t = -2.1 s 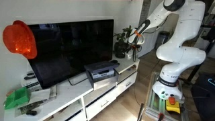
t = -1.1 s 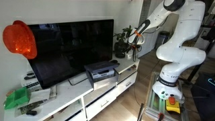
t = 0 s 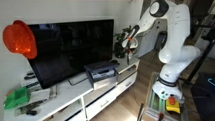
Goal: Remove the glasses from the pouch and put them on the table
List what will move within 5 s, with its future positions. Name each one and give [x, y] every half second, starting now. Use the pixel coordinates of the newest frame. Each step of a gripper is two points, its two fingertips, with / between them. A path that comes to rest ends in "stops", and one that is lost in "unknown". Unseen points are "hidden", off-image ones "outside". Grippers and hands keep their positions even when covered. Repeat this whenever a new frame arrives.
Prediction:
gripper: [123, 55]/[119, 57] [119, 59]/[115, 61] [117, 61]/[115, 63] [116, 62]/[115, 63] [117, 63]/[116, 64] [118, 63]/[116, 65] [116, 64]/[115, 65] [116, 64]/[115, 64] [115, 63]/[115, 63] [115, 62]/[115, 62] [117, 60]/[117, 60]

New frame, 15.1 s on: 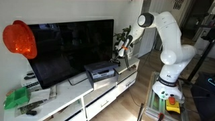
eyeglasses: [115, 61] [117, 59] [122, 58] [128, 59] [130, 60] [127, 63] [126, 64] stops
gripper: [115, 60]/[115, 61] [118, 57]/[117, 58] [121, 56]/[121, 57] [131, 56]/[130, 57] [131, 58]/[130, 59] [128, 60]/[126, 61] [126, 61]/[125, 62] [125, 60]/[123, 62] [125, 56]/[122, 59] [126, 52]/[122, 55] [128, 51]/[123, 52]

